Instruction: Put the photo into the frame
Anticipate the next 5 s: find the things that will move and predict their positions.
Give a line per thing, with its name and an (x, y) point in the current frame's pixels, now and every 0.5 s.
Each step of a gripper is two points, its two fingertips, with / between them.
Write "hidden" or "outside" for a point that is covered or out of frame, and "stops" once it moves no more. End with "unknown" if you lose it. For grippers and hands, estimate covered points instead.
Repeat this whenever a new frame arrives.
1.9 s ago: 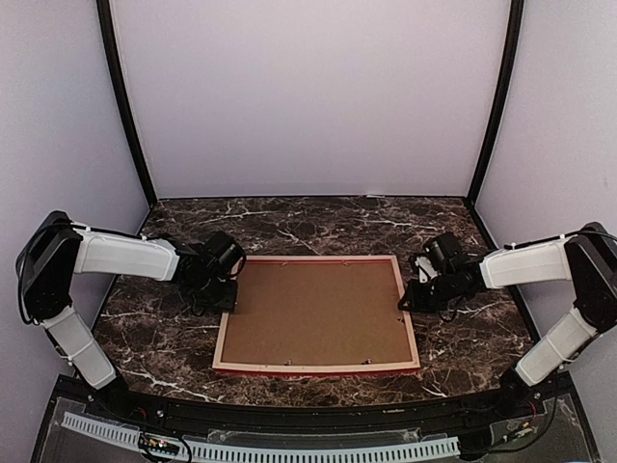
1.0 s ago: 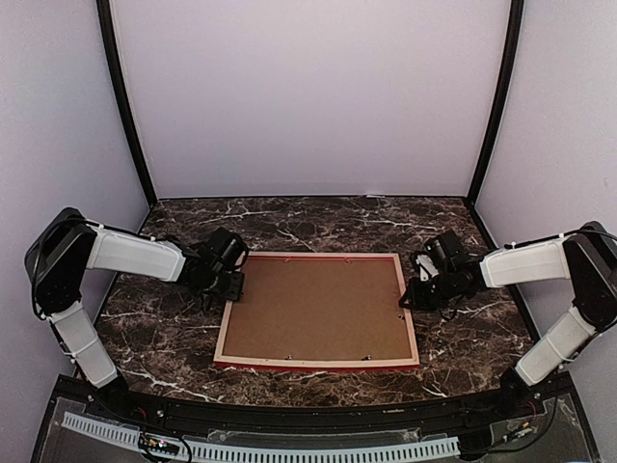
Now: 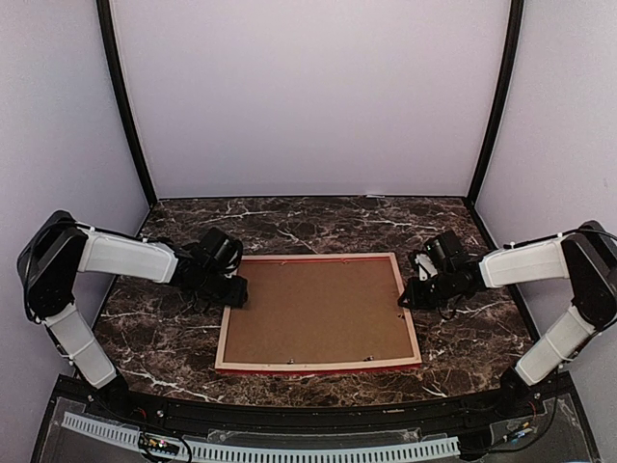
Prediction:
robot's left gripper: (228, 296)/(246, 299) (218, 301)/(244, 305) (212, 297)/(239, 300) (209, 293)/(236, 295) (205, 296)/(232, 299) (208, 301)/(234, 303) (210, 308)/(235, 310) (214, 311)/(234, 313) (215, 316)/(237, 317) (216, 318)/(233, 319) (219, 319)/(232, 320)

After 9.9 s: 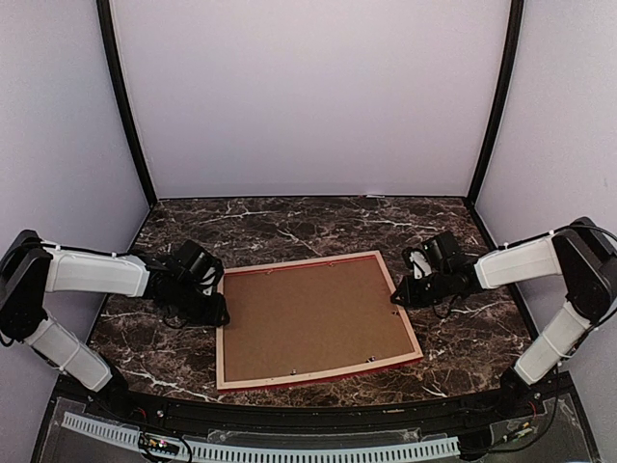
red picture frame with photo: (308, 312) (310, 315) (310, 315) (306, 304) (302, 292) (304, 296) (303, 296) (302, 290) (302, 271) (287, 252) (269, 238)
robot's left gripper: (214, 319)/(226, 320) (204, 309)/(231, 312) (212, 291)/(242, 296) (274, 301)/(302, 329) (323, 328)/(339, 369) (315, 324)/(325, 358) (316, 333)/(320, 347) (310, 321)/(312, 330) (317, 274)/(320, 284) (292, 210)/(296, 219) (270, 193)/(274, 200)
robot's right gripper: (393, 300)/(397, 300) (400, 319)/(415, 319) (404, 335)/(415, 334) (396, 319)/(400, 319) (394, 297)/(398, 296) (397, 299)/(401, 299) (395, 298)/(402, 298) (397, 249)/(408, 249) (406, 207)/(419, 207) (413, 176)/(436, 176) (403, 168)/(423, 165)

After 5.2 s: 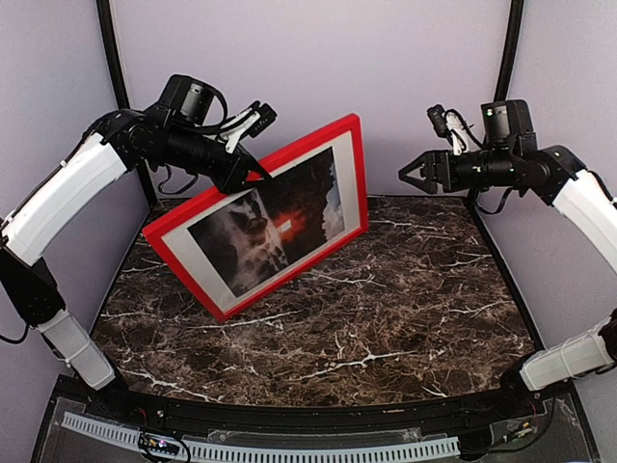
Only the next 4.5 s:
red picture frame with photo: (270, 223) (276, 220) (279, 248) (282, 265) (285, 281) (286, 291) stops
robot's left gripper: (265, 172)/(270, 177) (244, 174)/(249, 171) (235, 227)/(238, 221) (237, 250)/(241, 238) (228, 281)/(241, 262) (207, 266)/(232, 255) (155, 218)/(191, 213) (122, 204)/(160, 199) (121, 214)/(158, 214) (124, 225)/(161, 228)
robot's right gripper: (401, 173)/(421, 171) (404, 168)/(427, 169) (402, 177)/(424, 177) (396, 185)/(418, 185) (396, 192)/(419, 192) (400, 207)/(427, 205) (409, 217)/(443, 213) (423, 216)/(460, 212) (429, 213)/(466, 210) (439, 226)/(476, 222)

